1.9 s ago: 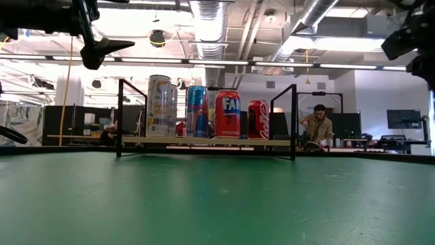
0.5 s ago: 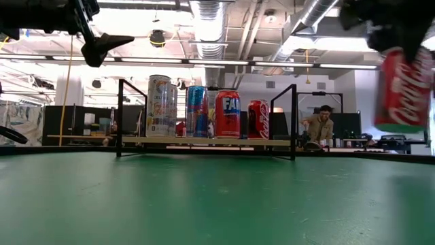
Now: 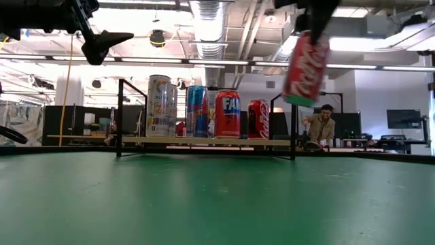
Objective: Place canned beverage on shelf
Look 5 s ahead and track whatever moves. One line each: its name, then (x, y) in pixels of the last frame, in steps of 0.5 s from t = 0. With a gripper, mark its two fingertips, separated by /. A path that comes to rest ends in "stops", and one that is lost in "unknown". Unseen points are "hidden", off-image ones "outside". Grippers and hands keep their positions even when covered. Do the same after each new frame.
red Coca-Cola can: (307, 69) (269, 83) (274, 90) (274, 101) (271, 114) (269, 114) (268, 114) (268, 114) stops
robot's right gripper: (317, 47)/(310, 58) (274, 65)/(272, 69) (280, 75)/(275, 78) (281, 79)/(276, 81) (277, 99)/(272, 99) (274, 100)/(269, 99) (273, 99)/(268, 100) stops

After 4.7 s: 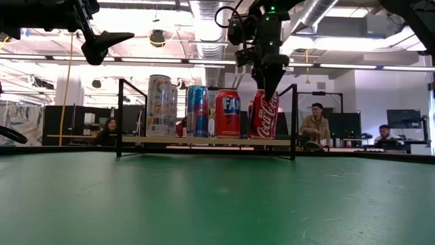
robot's left gripper: (133, 33)/outside (133, 33)/outside (132, 32)/outside (132, 28)/outside (132, 14)/outside (132, 15)/outside (132, 16)/outside (132, 16)/outside outside outside (110, 19)/(110, 19)
robot's right gripper: (269, 99)/(264, 100) (271, 99)/(265, 100) (275, 98)/(268, 95) (269, 75)/(266, 75) (268, 81)/(268, 81) (270, 87)/(270, 87) (271, 90)/(271, 90) (273, 92)/(273, 92) (265, 11)/(265, 12) outside (307, 46)/(307, 46)

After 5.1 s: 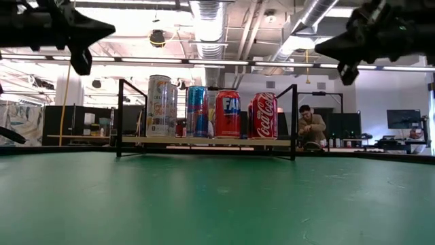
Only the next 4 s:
robot's left gripper: (112, 26)/(112, 26) (115, 45)/(115, 45) (114, 76)/(114, 76) stops
robot's right gripper: (314, 48)/(314, 49) (332, 56)/(332, 57) (332, 71)/(331, 74) (336, 92)/(335, 94) stops

